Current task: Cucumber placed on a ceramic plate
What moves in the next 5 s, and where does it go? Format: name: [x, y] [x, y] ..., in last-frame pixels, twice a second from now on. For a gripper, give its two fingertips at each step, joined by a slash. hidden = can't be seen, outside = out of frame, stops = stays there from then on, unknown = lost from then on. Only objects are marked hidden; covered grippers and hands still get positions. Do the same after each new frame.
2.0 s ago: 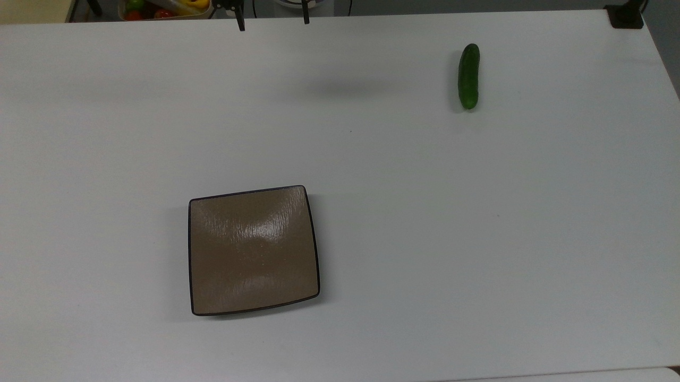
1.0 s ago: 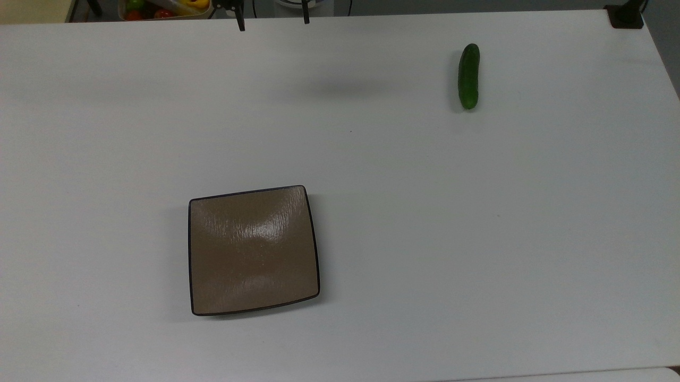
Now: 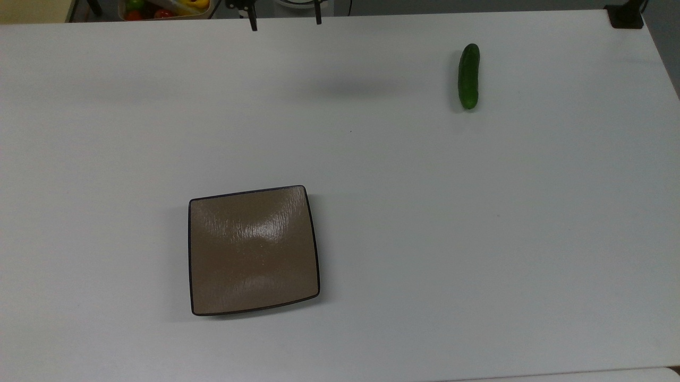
black two-finger gripper: [254, 30]/[319, 23] [311, 19]/[376, 17] [380, 3]/[444, 2] outside [475, 13]/[527, 11] [473, 43]/[521, 40] [466, 61]/[509, 59] [458, 72]/[502, 70] [458, 77]/[495, 75] [464, 79]/[485, 76] [459, 73]/[480, 70]

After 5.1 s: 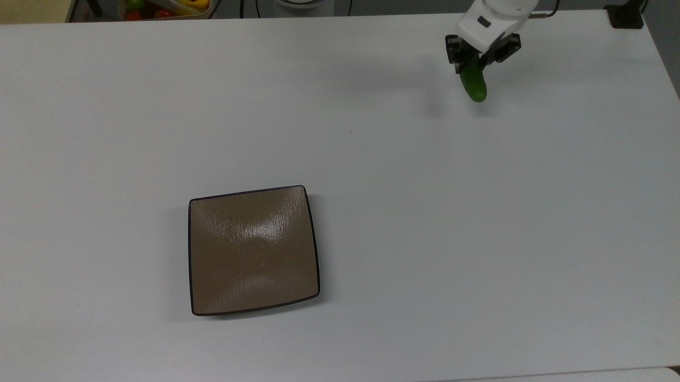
green cucumber: [471, 71] [440, 36] [381, 8] [329, 31] [284, 98] [240, 173] [251, 235] [259, 255] [252, 262] stops
black two-finger gripper: [458, 72]/[479, 69] [426, 37]/[450, 33] [366, 8]/[394, 5] [315, 34]/[343, 30] [271, 104]/[300, 100] [225, 180]/[256, 178] [235, 242]/[265, 241] [235, 254]/[276, 252] [214, 244]/[276, 243] [192, 144]/[257, 144] [168, 20]/[233, 23]

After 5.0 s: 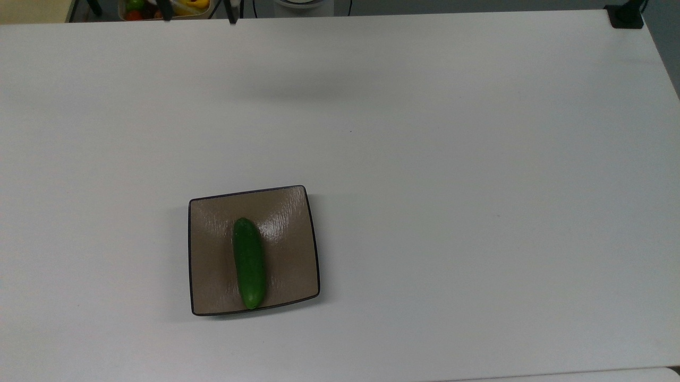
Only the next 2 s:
black two-finger gripper: [168, 20]/[233, 23] outside outside [232, 23]/[296, 22] [226, 42]/[291, 41]

